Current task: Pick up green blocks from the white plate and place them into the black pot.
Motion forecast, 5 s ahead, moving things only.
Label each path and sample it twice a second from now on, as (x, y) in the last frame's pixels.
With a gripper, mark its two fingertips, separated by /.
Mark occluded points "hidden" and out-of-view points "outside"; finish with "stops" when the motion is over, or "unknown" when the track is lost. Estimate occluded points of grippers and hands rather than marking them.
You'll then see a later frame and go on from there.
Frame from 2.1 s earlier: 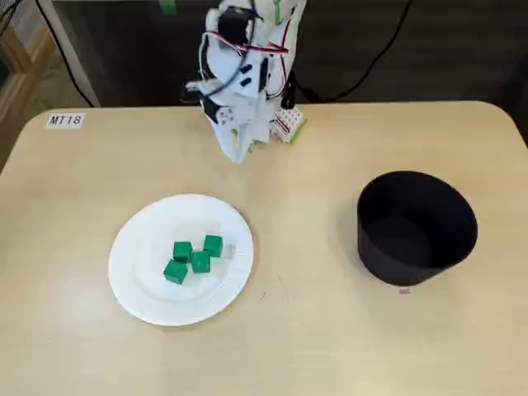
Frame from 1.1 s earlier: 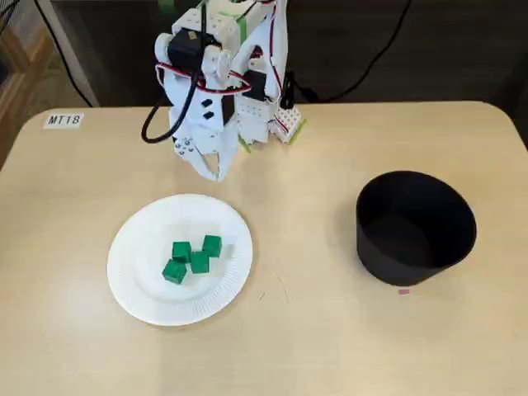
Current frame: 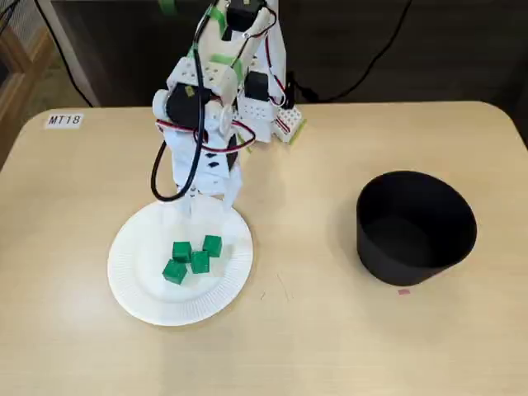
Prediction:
green block: (213, 246) (213, 246) (213, 246) (213, 246) (213, 246) (213, 246) (212, 246) (209, 245) (211, 239) (219, 225) (239, 208)
gripper: (226, 202)/(195, 209) (232, 205)/(196, 209) (230, 211)/(198, 212) (232, 223)/(197, 225) (236, 232)/(205, 234) (235, 240)/(207, 240) (227, 238)/(201, 239) (219, 236)/(205, 236) (218, 236)/(205, 236) (217, 234)/(203, 235) (245, 202)/(230, 205)

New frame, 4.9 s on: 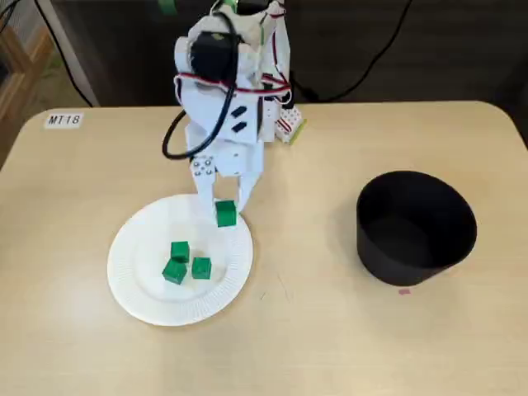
green block: (226, 213) (290, 188) (349, 176) (388, 186) (403, 197) (402, 222) (402, 228) stops
gripper: (234, 211)/(219, 213) (298, 164)/(285, 169) (357, 168)/(348, 175) (396, 178)/(389, 186) (412, 189)/(407, 197) (420, 189)/(406, 216) (355, 192)/(355, 192) (253, 197)/(253, 197) (234, 214)/(234, 214) (214, 245)/(213, 255) (204, 255)/(197, 287)

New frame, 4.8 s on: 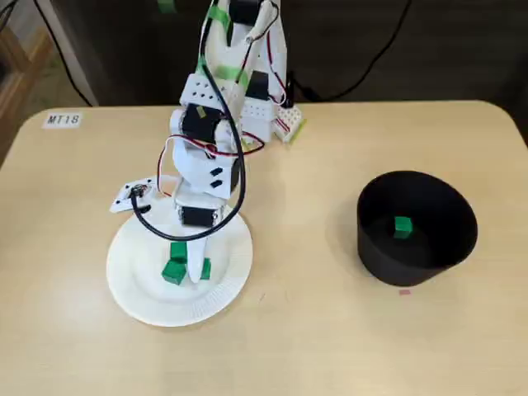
green block: (201, 268) (200, 271) (200, 266) (356, 216) (414, 210) (426, 253) (429, 249) stops
gripper: (204, 249)/(196, 281) (203, 267)/(197, 296) (199, 263)/(197, 273) (368, 217)/(378, 221) (417, 211)/(428, 214) (409, 214)/(440, 222) (286, 221)/(286, 221) (216, 222)/(216, 222) (208, 200)/(208, 200) (202, 212)/(180, 216) (196, 235)/(171, 242)

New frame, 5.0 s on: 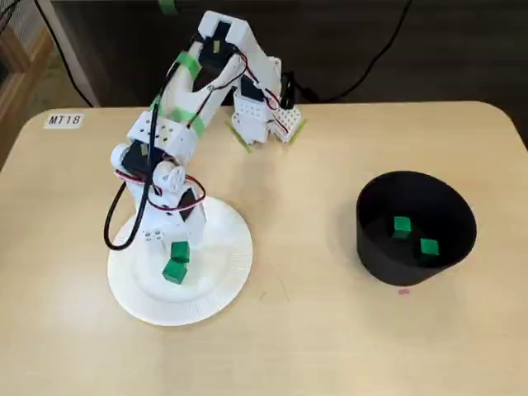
green block: (181, 252) (183, 252) (295, 236) (407, 220) (418, 236) (413, 261) stops
green block: (175, 271) (175, 271) (173, 277) (170, 282) (170, 283) (170, 283) (170, 283) (170, 283) (170, 281) (191, 269) (282, 242)
gripper: (196, 235)/(171, 242) (193, 246)/(181, 251) (187, 215)/(175, 221) (425, 214)/(436, 218) (414, 219)/(440, 231) (323, 208)/(323, 208) (186, 252)/(186, 252) (177, 259)/(169, 281) (177, 262)/(160, 300) (171, 270)/(165, 281) (330, 185)/(334, 187)

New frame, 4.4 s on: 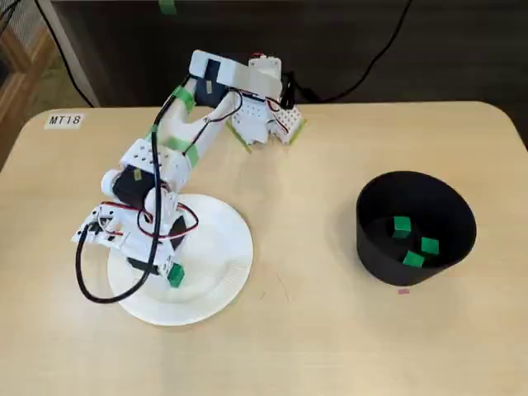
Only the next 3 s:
green block: (172, 275) (264, 247) (355, 220) (410, 203) hidden hidden hidden
gripper: (174, 270)/(168, 281) (244, 207)/(241, 213) (408, 206)/(417, 207) (408, 205)/(446, 206) (339, 191)/(339, 191) (274, 170)/(274, 170) (275, 198)/(275, 198)

